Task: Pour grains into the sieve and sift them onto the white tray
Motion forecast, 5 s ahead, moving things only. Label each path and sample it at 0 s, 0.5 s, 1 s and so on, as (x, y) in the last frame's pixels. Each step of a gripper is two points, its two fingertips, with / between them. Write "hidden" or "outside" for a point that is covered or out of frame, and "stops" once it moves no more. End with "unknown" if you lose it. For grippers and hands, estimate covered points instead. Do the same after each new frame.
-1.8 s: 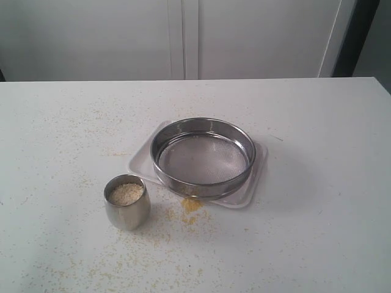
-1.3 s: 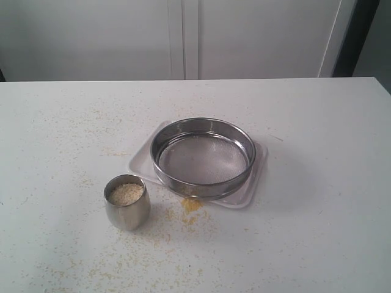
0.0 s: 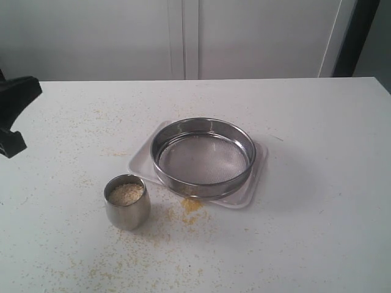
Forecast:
small steel cup: (127, 202) (127, 202) (127, 202) (127, 202) (127, 202) (127, 202) (128, 203) (129, 203) (127, 202) (120, 197) (105, 180)
yellow and white grains: (126, 197) (126, 197) (126, 197) (126, 197) (126, 197) (126, 197) (128, 198) (128, 198) (126, 197) (118, 193) (103, 176)
robot's left gripper: (40, 82)/(42, 83) (84, 108)/(86, 109) (103, 119)/(140, 142) (126, 148)/(154, 180) (127, 169)/(154, 199) (126, 169)/(154, 198) (130, 180)/(157, 206) (126, 181)/(157, 207) (120, 189)/(152, 215) (123, 193)/(148, 217) (100, 173)/(131, 193)

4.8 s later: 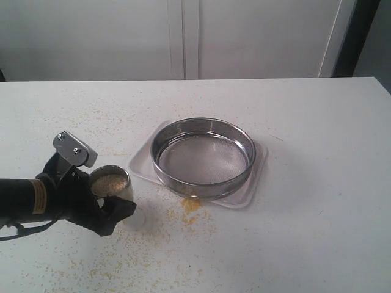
small steel cup: (112, 192) (99, 164) (98, 125) (105, 71) (129, 68) (158, 78) (161, 94) (164, 109) (170, 124) (169, 124) (167, 123)
yellow and white grains: (110, 188) (97, 160) (95, 121) (103, 65) (130, 63) (162, 75) (167, 92) (171, 109) (180, 125) stops
robot's left gripper: (107, 185)/(135, 207) (98, 162)/(131, 177) (90, 127)/(127, 137) (95, 74)/(134, 81) (141, 64)/(181, 76) (144, 71)/(181, 95) (152, 76)/(183, 107) (151, 97)/(174, 133) (160, 104)/(174, 143) (158, 106)/(168, 145) (158, 106)/(166, 145)

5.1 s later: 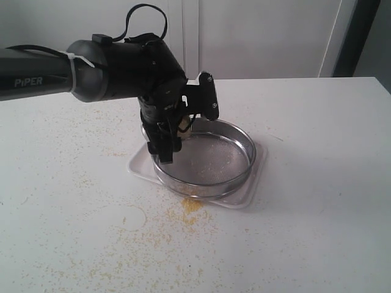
small steel cup: (167, 123) (168, 117) (172, 112) (172, 110) (175, 117) (179, 123) (178, 120) (178, 117) (178, 109) (178, 102) (182, 91)
yellow and white grains: (178, 126) (181, 121) (189, 129) (192, 142) (195, 150) (198, 158) (199, 159) (200, 159) stops
robot's left gripper: (159, 104)/(166, 144) (163, 95)/(167, 136) (171, 90)/(168, 131) (172, 84)/(164, 125) (175, 84)/(166, 124) (183, 97)/(170, 136) (183, 93)/(169, 132) (188, 87)/(171, 124) (192, 85)/(168, 118) (195, 78)/(168, 110) (197, 67)/(171, 99)

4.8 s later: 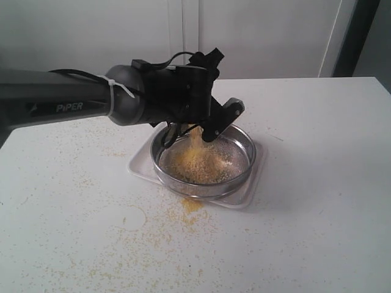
small steel cup: (177, 98) (189, 80) (191, 76) (194, 81) (190, 73) (197, 78) (218, 87) (227, 100) (198, 100) (117, 80) (58, 86)
robot's left gripper: (199, 69)/(171, 101) (203, 53)/(177, 87) (201, 48)/(175, 83) (210, 51)/(184, 86) (201, 44)/(179, 82) (207, 47)/(210, 93) (229, 56)/(241, 102) (245, 69)/(248, 123) (212, 74)/(221, 129) (109, 62)/(142, 95) (47, 84)/(87, 98)

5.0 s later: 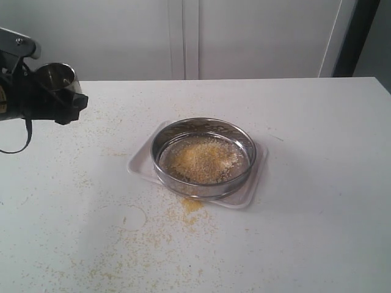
small steel cup: (58, 86) (75, 110) (73, 137) (74, 139) (76, 142) stops
robot's left gripper: (47, 84)/(87, 98) (67, 107)/(99, 121) (62, 134)/(95, 141) (62, 141)/(95, 145) (63, 141)/(101, 150) (65, 134)/(103, 145) (66, 136)/(104, 146) (54, 112)/(95, 126) (33, 88)/(80, 104) outside outside

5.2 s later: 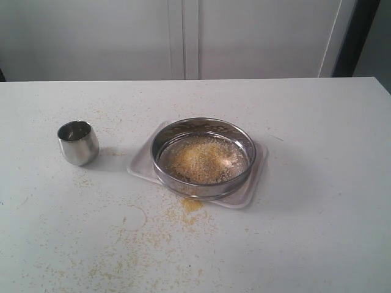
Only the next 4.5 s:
robot's right gripper: outside outside outside outside outside outside outside (357, 39)/(357, 39) (359, 102)/(359, 102) (271, 126)/(276, 125)

